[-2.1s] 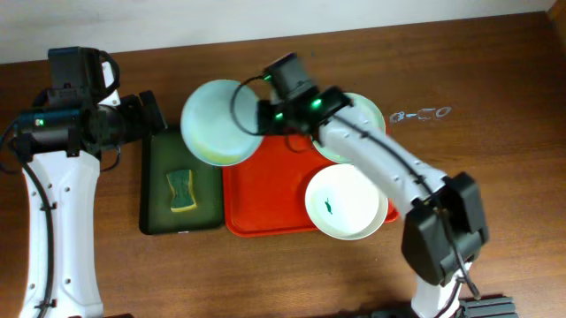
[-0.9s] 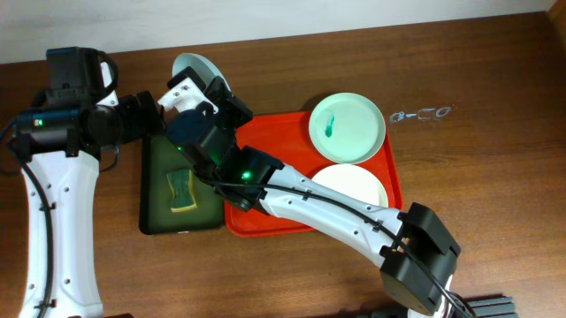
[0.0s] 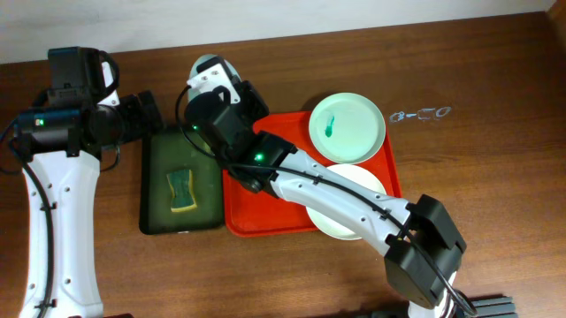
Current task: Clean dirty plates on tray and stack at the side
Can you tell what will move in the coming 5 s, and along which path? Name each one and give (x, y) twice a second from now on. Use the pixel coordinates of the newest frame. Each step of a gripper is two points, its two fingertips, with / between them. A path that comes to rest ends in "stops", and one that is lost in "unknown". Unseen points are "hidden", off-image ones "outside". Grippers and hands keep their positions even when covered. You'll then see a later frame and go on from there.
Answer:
light blue plate: (215, 94) (249, 201) (265, 205) (265, 208) (280, 194) (360, 106) (434, 133) (443, 159) stops
robot's right gripper: (235, 78)/(235, 78) (298, 87)/(298, 87) (338, 135)/(361, 129) (292, 188)/(301, 181) (291, 191)/(291, 190) (360, 102)/(360, 102) (495, 152)/(495, 152) (463, 151)/(484, 167) (377, 149)/(411, 153) (362, 203)/(389, 205) (363, 206)/(389, 208)

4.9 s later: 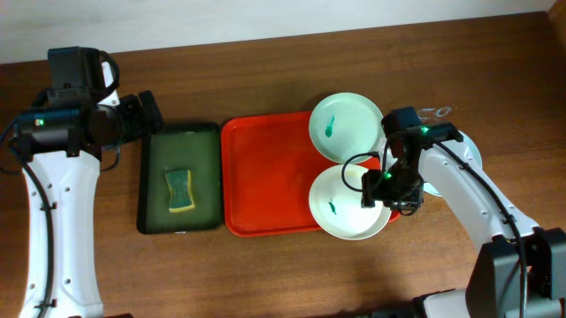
white plate: (350, 201) (350, 201) (337, 201) (295, 190) (287, 186) (280, 185) (280, 185) (280, 185) (280, 192) (279, 190) (277, 188)
green and yellow sponge: (181, 191) (181, 191) (181, 191) (181, 191) (181, 191) (181, 191) (181, 191) (181, 191) (172, 170) (198, 171) (224, 172)
robot's left gripper: (108, 132)/(156, 114) (108, 132)/(156, 114) (108, 132)/(156, 114) (108, 132)/(156, 114) (107, 127)/(155, 109) (150, 179)/(180, 170) (171, 189)/(192, 185) (183, 189)/(183, 189) (174, 165)/(174, 165) (187, 161)/(187, 161) (186, 153)/(186, 153)
robot's right gripper: (363, 206)/(389, 208) (371, 193)/(393, 194) (375, 207)/(377, 207) (322, 194)/(322, 194) (318, 191)/(331, 193) (317, 185)/(325, 186) (318, 184)/(322, 184) (318, 183)/(322, 184) (318, 191)/(318, 191) (318, 187)/(318, 187) (313, 188)/(313, 188)

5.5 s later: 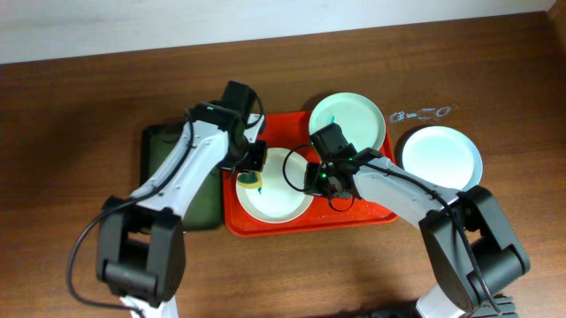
green and yellow sponge: (249, 173) (255, 168) (260, 171) (273, 178) (257, 170) (255, 175) (261, 168) (201, 182) (185, 185) stops
robot's left gripper: (254, 167)/(254, 167) (264, 181)/(264, 181) (266, 167)/(266, 167) (271, 184)/(271, 184) (262, 162)/(262, 162) (263, 175)/(263, 175) (288, 181)/(288, 181) (197, 169)/(197, 169) (156, 153)/(187, 145) (87, 159)/(132, 134) (88, 159)/(132, 134)

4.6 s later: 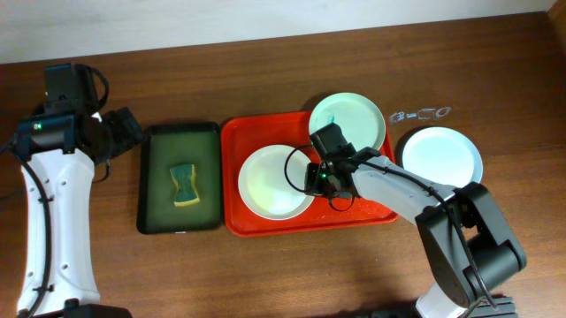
white plate: (277, 182) (279, 181) (264, 141) (202, 144) (184, 103) (183, 100) (209, 117) (362, 87) (390, 114) (418, 141) (446, 169)
robot's right gripper: (314, 188)/(314, 188) (317, 186)/(317, 186) (305, 144)/(306, 145) (244, 140)/(244, 140) (220, 92)/(220, 91) (224, 92)/(224, 92) (251, 111)/(252, 111) (391, 107)/(391, 107) (495, 170)/(495, 170) (477, 183)/(491, 195) (465, 202)/(465, 202)

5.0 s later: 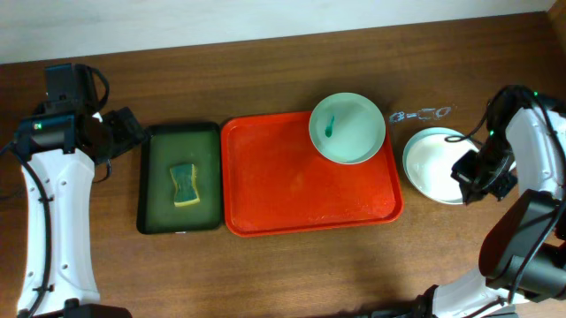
pale green plate: (347, 128) (347, 128) (347, 128) (347, 128) (343, 128) (319, 162) (306, 174) (306, 174) (305, 174) (299, 173) (298, 171)
robot's left gripper: (89, 159)/(133, 134) (89, 159)/(133, 134) (89, 159)/(133, 134) (89, 159)/(133, 134) (89, 159)/(133, 134) (89, 159)/(133, 134) (89, 159)/(133, 134) (89, 159)/(133, 134) (89, 159)/(133, 134) (88, 159)/(133, 133) (158, 185)/(189, 177)
robot's right gripper: (465, 202)/(465, 202) (471, 212)/(471, 212) (460, 167)/(466, 171) (382, 109)/(402, 110) (382, 126)/(383, 126) (361, 152)/(361, 152) (334, 164)/(351, 162) (341, 159)/(352, 159) (338, 183)/(339, 183) (330, 176)/(339, 178) (333, 175)/(334, 175)

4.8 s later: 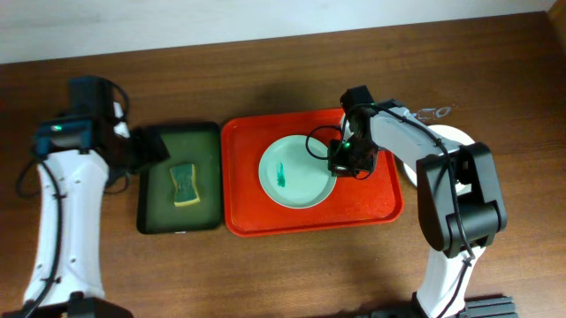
pale green plate: (298, 171) (298, 170) (298, 170) (296, 167) (290, 167) (287, 166) (283, 165) stops
green and yellow sponge: (185, 185) (185, 185) (185, 187) (173, 169) (173, 170) (186, 163) (199, 155) (241, 162) (257, 165) (260, 166) (266, 159)
robot's left gripper: (117, 172)/(159, 150) (170, 185)/(196, 180) (186, 187)/(186, 187) (173, 164)/(173, 164) (173, 167)/(173, 167) (173, 167)/(173, 167) (198, 150)/(198, 150) (259, 161)/(259, 161) (262, 162)/(262, 162) (262, 161)/(262, 161) (293, 164)/(293, 164)
robot's right gripper: (333, 175)/(334, 175) (333, 175)/(334, 175) (333, 175)/(334, 175) (334, 171)/(334, 171) (327, 172)/(327, 172) (329, 171)/(330, 171) (319, 171)/(319, 171) (317, 170)/(317, 170) stops

